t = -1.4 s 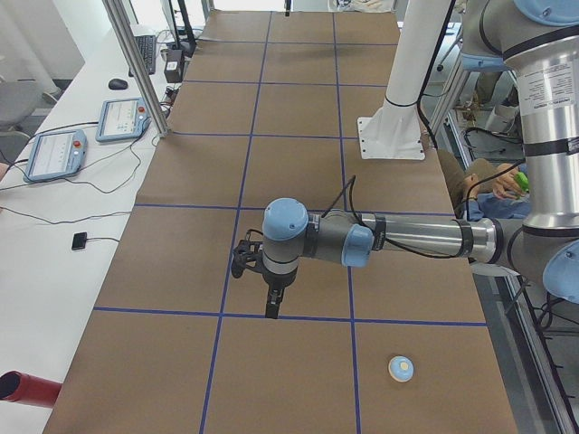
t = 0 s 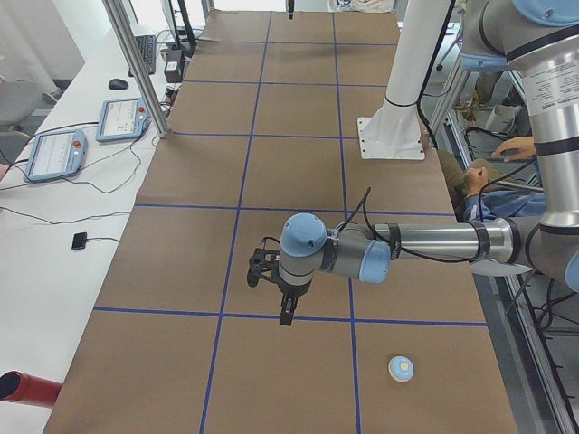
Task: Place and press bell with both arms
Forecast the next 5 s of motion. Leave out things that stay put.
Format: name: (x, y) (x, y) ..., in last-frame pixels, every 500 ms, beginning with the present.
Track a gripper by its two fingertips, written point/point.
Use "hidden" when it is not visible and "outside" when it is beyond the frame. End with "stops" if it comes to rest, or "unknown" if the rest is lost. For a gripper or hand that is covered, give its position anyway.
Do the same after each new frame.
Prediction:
left gripper: (285, 325)/(286, 322) (317, 347)/(318, 344) (350, 369)/(350, 365) (375, 385)/(375, 381) (383, 388)/(383, 384) (391, 391)/(391, 387) (395, 393)/(395, 387) (393, 393)/(393, 383) (391, 393)/(391, 376) (390, 393)/(391, 370) (392, 394)/(393, 367)
right gripper: (290, 19)/(291, 19) (292, 21)/(293, 21) (293, 22)/(294, 22) (294, 24)/(295, 24) (294, 25)/(295, 25) (295, 26)/(296, 26) stops

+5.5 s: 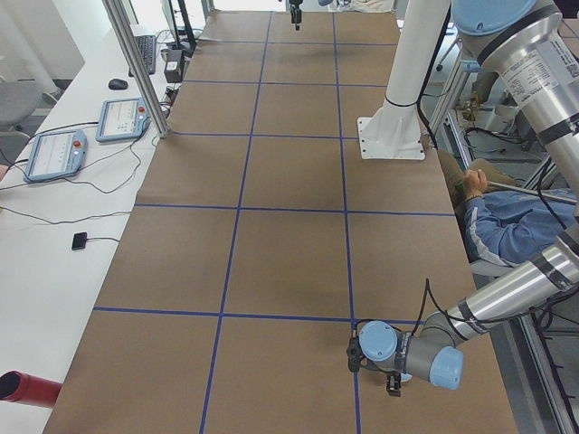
small blue bell: (401, 369) (401, 369) (401, 369) hidden hidden hidden hidden hidden (288, 158) (286, 140) (284, 127)
left gripper: (394, 395)/(395, 364) (395, 395)/(396, 364) (395, 391)/(397, 362) (395, 380)/(398, 355) (380, 351)/(384, 330) (351, 302)/(356, 285) (323, 253)/(329, 240) (298, 203)/(304, 194) (284, 167)/(288, 160) (282, 148)/(286, 140) (281, 134)/(284, 126)

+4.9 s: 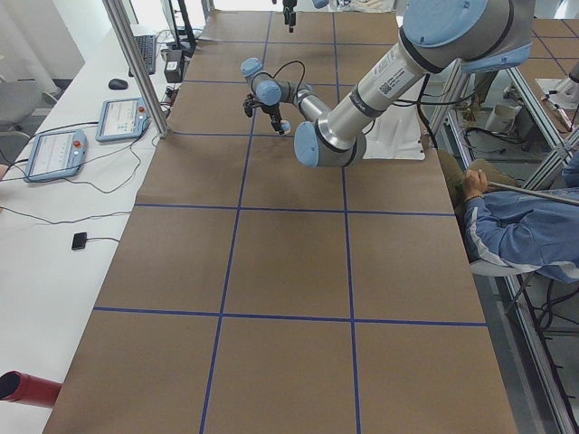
left gripper: (281, 134)/(284, 126) (281, 135)/(284, 127) (281, 137)/(283, 128) (279, 137)/(280, 128) (270, 141)/(270, 131) (262, 162)/(263, 152) (259, 176)/(260, 165) (259, 178)/(260, 168) (259, 178)/(260, 167) (260, 178)/(261, 167) (260, 183)/(261, 173)
right gripper: (290, 33)/(291, 33) (291, 34)/(292, 34) (291, 35)/(292, 35) (289, 40)/(289, 40) (282, 60)/(283, 60) (283, 98)/(284, 98) (285, 116)/(286, 116) (285, 122)/(286, 122) (284, 124)/(284, 124) (282, 124)/(283, 124) (279, 104)/(280, 104)

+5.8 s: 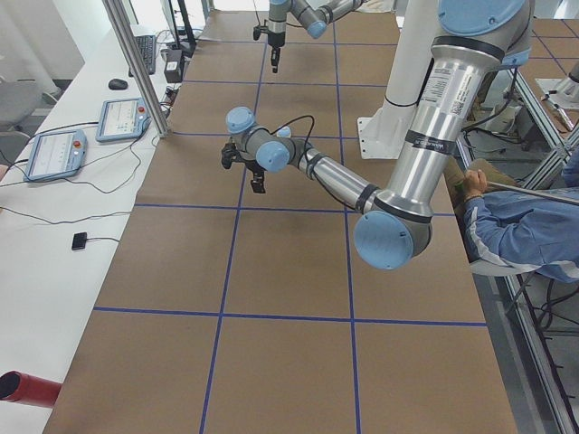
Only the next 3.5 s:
left gripper: (260, 193)/(261, 182) (260, 228)/(262, 216) (260, 264)/(263, 251) (261, 299)/(264, 285) (262, 294)/(268, 285) (262, 295)/(269, 285) (262, 299)/(267, 286) (262, 301)/(266, 287)
right gripper: (274, 72)/(275, 72) (278, 53)/(279, 53) (281, 33)/(282, 33) (285, 14)/(286, 14) stops

